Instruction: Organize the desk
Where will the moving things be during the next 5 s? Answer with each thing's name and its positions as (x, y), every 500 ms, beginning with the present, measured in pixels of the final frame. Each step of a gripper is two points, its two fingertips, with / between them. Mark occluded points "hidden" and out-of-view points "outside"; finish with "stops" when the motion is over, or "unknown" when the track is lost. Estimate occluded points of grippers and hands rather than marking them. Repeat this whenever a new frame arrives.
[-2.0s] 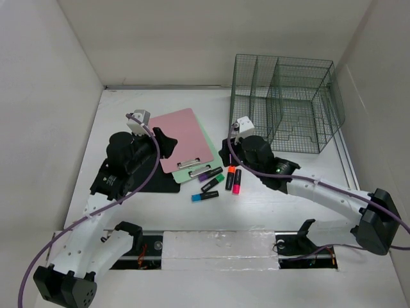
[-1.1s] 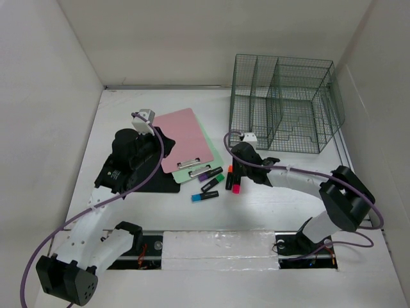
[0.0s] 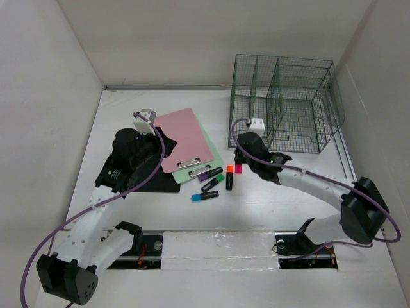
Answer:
pink highlighter: (239, 160) hidden hidden hidden hidden (240, 125) stops
orange highlighter: (230, 178) (230, 178) (230, 178) (230, 178) (230, 178) (231, 175) (237, 147) (248, 83) (240, 104) (243, 105) (243, 106)
robot's right gripper: (238, 150)/(243, 150) (245, 74)/(250, 75) (242, 65)/(250, 64) (245, 86)/(245, 86) (224, 157)/(234, 155) (228, 169)/(234, 168) (236, 136)/(241, 136) (250, 76)/(256, 76) (248, 87)/(248, 87) (210, 184)/(220, 180) (205, 178)/(219, 175)

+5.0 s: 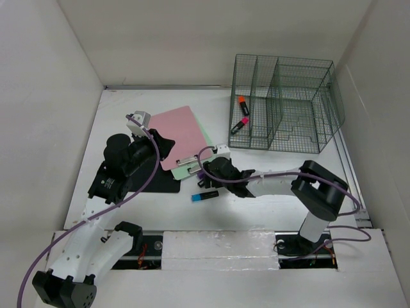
green highlighter: (209, 179) (219, 179) hidden hidden hidden (238, 107) (237, 112) stops
robot's right gripper: (205, 178)/(219, 175) (215, 177)/(231, 176) (212, 173)/(227, 171) (225, 174)/(230, 173) (242, 100)/(248, 101) (241, 67)/(258, 69) (216, 137)/(220, 135) (197, 198)/(206, 181) (197, 192)/(200, 188) (202, 160)/(207, 157) (236, 88)/(242, 88)

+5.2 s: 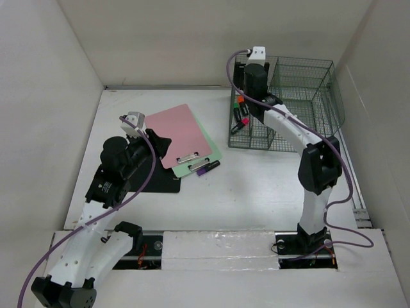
purple highlighter: (208, 168) (208, 168) (208, 168) (209, 169) (211, 171) (221, 173) hidden hidden (245, 106) stops
robot's left gripper: (163, 138)/(170, 139) (163, 138)/(170, 139) (163, 138)/(169, 139) (163, 138)/(170, 139) (163, 138)/(170, 139) (163, 138)/(170, 139) (164, 138)/(170, 139) (163, 138)/(170, 139) (165, 139)/(173, 140) (177, 148)/(185, 148) (187, 156)/(198, 160)
robot's right gripper: (240, 75)/(257, 75) (225, 122)/(225, 122) (208, 157)/(223, 153) (203, 162)/(221, 158) (207, 167)/(225, 164) (217, 169)/(222, 168) (228, 133)/(234, 133) (241, 80)/(252, 80) (240, 105)/(240, 105) (227, 145)/(239, 143) (238, 154)/(249, 151)

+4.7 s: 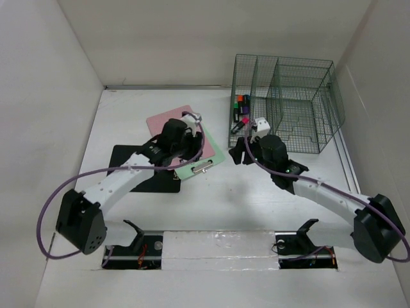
pink clipboard: (180, 137) (180, 137) (180, 137) (176, 138) (175, 141) (173, 144) (176, 145) (175, 149) (171, 149) stops
robot's left gripper: (192, 149)/(200, 152) (186, 155)/(197, 160) (184, 157)/(195, 161) (189, 158)/(195, 161) (193, 158)/(199, 160) (193, 154)/(198, 156) (197, 152)/(201, 154) (200, 154)/(204, 155) (202, 153)/(203, 154) (187, 139)/(193, 139) (169, 179)/(179, 172)
robot's right gripper: (230, 150)/(242, 147) (247, 150)/(259, 147) (249, 151)/(259, 148) (248, 151)/(259, 148) (248, 151)/(258, 148) (238, 158)/(252, 155) (215, 157)/(228, 159) (204, 149)/(212, 154) (201, 150)/(206, 155) (202, 157)/(203, 157) (202, 155)/(202, 155)

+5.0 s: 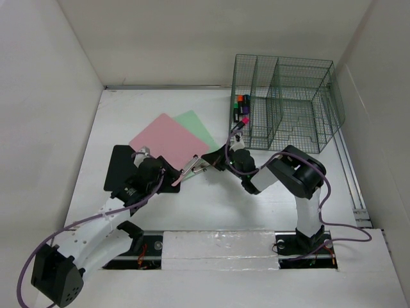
pink clipboard: (170, 148) (178, 153) (186, 165) (183, 166) (182, 166) (181, 165) (185, 163) (187, 163) (189, 160) (192, 153) (191, 153)
green clipboard: (188, 145) (192, 143) (193, 144) (193, 144) (193, 144) (193, 144) (193, 144) (193, 144) (195, 144) stops
robot's left gripper: (169, 180)/(179, 173) (182, 173)/(193, 168) (187, 168)/(196, 165) (188, 173)/(195, 170) (188, 173)/(195, 171) (169, 181)/(180, 174) (168, 196)/(178, 188) (173, 195)/(180, 189) (174, 193)/(181, 187) (174, 192)/(182, 186) (177, 185)/(180, 183)
robot's right gripper: (202, 155)/(202, 155) (210, 165)/(210, 165) (218, 179)/(221, 181) (209, 178)/(214, 181) (209, 183)/(214, 186) (211, 185)/(211, 185) (216, 182)/(216, 182) (217, 182)/(217, 182) (217, 177)/(217, 177) (219, 168)/(219, 168) (217, 170)/(217, 170)

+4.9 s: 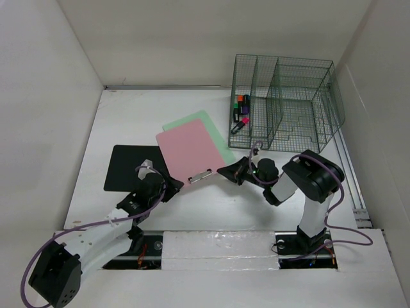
pink clipboard: (191, 153) (194, 151) (193, 152) (187, 157) (191, 132) (257, 58) (330, 50) (319, 83) (318, 92) stops
robot's left gripper: (177, 187)/(182, 183) (181, 180)/(182, 180) (185, 181)/(186, 181) (185, 191)/(186, 190) (181, 173)/(189, 170) (171, 148)/(181, 145) (178, 154)/(188, 153) (180, 155)/(189, 153) stops
robot's right gripper: (217, 170)/(217, 170) (216, 174)/(218, 179) (206, 173)/(209, 180) (203, 177)/(204, 177) (204, 162)/(204, 162) (253, 102)/(254, 102) (321, 93)/(322, 93) (314, 119)/(314, 120) (319, 126)/(319, 127) (320, 125)/(320, 125) (315, 122)/(315, 122)

